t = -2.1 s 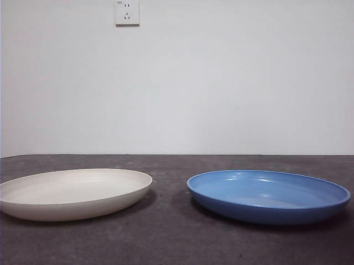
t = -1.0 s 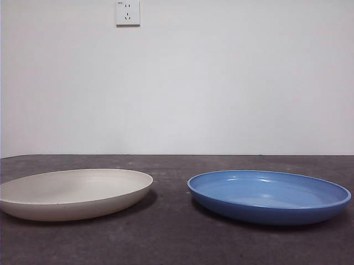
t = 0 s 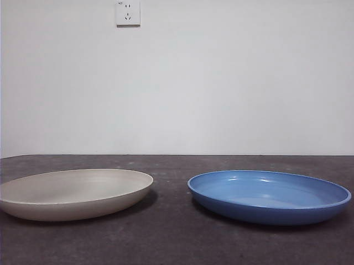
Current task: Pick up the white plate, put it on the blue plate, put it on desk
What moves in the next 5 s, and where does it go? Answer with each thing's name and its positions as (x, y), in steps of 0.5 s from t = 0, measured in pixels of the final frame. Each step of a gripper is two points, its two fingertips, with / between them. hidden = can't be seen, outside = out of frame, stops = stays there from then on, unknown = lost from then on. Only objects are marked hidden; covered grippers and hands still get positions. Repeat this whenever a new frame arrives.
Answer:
white plate: (75, 194) (75, 194) (75, 194) (75, 194) (75, 194) (75, 194) (78, 193) (78, 191) (77, 190) (78, 173) (107, 131)
left gripper: outside outside (46, 18)/(0, 44) (48, 83)/(0, 111) (54, 138)/(0, 166) (57, 160)/(0, 186) (43, 178)/(13, 184) (26, 191)/(18, 187) (24, 193)/(19, 188) (25, 171)/(17, 167) (52, 121)/(37, 123)

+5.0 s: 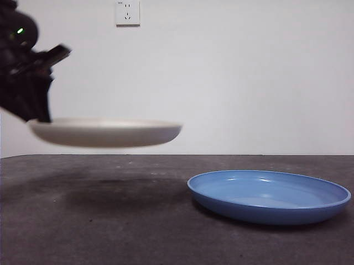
white plate: (105, 132) (169, 115) (231, 123) (267, 155) (271, 177) (266, 187) stops
left gripper: (49, 123)/(34, 125) (107, 105)/(94, 112) (161, 114)/(153, 125) (194, 144)/(188, 154) (207, 159)/(190, 171) (226, 150)/(183, 175) (227, 93)/(175, 128) (216, 48)/(165, 87) outside outside outside

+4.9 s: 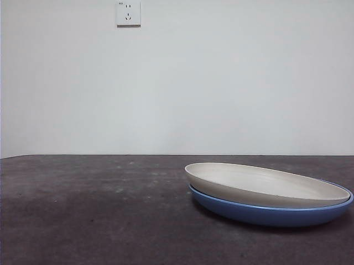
white plate: (266, 187) (266, 187) (266, 187) (266, 187) (266, 187) (266, 186) (250, 179) (203, 171) (167, 174) (166, 182) (172, 185)
blue plate: (270, 199) (270, 199) (270, 199) (270, 199) (270, 199) (270, 199) (255, 190) (210, 180) (173, 183) (171, 193) (175, 197)
right gripper: outside (315, 70)/(353, 101) (291, 127)/(348, 158) (289, 168)/(339, 195) (303, 188)/(330, 195) (318, 196)/(327, 195) (304, 181)/(313, 179) (261, 165)/(271, 162) (228, 169)/(239, 166) (226, 178)/(243, 178) (227, 158)/(269, 173)

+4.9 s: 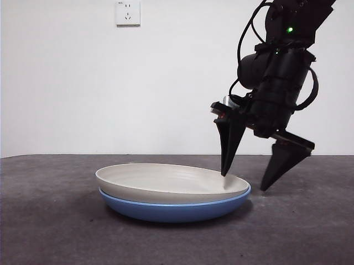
right gripper: (223, 176)/(263, 190) (243, 87)/(296, 106) outside outside outside outside outside outside outside outside outside

